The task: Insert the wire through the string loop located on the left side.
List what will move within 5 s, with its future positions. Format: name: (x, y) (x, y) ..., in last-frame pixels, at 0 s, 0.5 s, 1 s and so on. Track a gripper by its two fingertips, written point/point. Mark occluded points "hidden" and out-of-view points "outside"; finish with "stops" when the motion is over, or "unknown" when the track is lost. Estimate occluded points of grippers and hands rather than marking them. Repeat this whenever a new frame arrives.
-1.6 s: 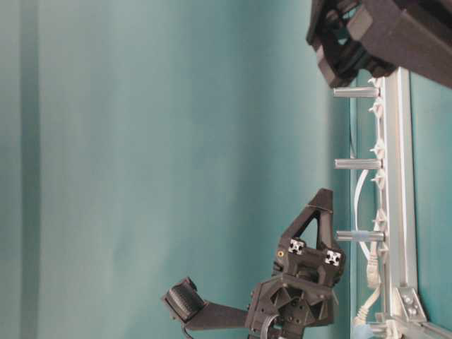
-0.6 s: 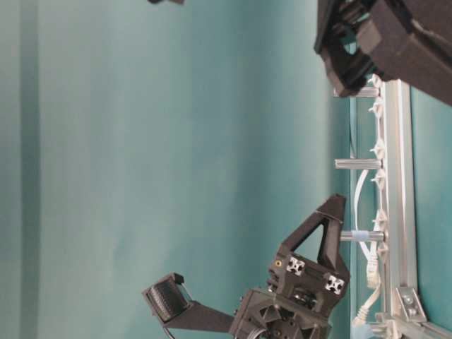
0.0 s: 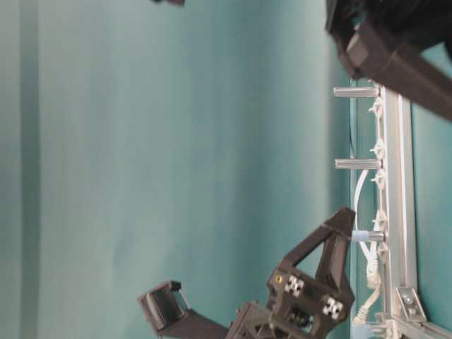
left gripper: (352, 209)/(348, 208) (363, 225)/(354, 225) (375, 241)/(361, 241) (385, 250)/(366, 251) (388, 251)/(368, 251) (399, 255)/(377, 253) (402, 256)/(379, 254) (403, 256)/(380, 254) (401, 257)/(378, 254) (396, 260)/(374, 257) (395, 262)/(372, 258)

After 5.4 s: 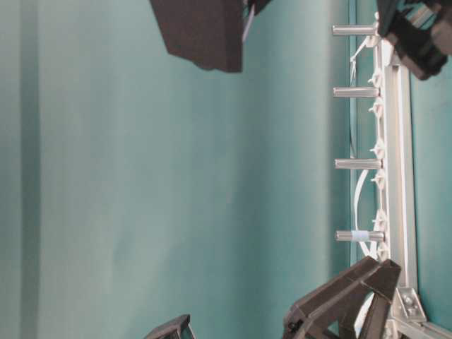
left gripper: (397, 263)/(374, 258) (395, 267)/(372, 261) (390, 310)/(369, 299) (372, 334)/(367, 331) outside outside outside outside outside outside outside

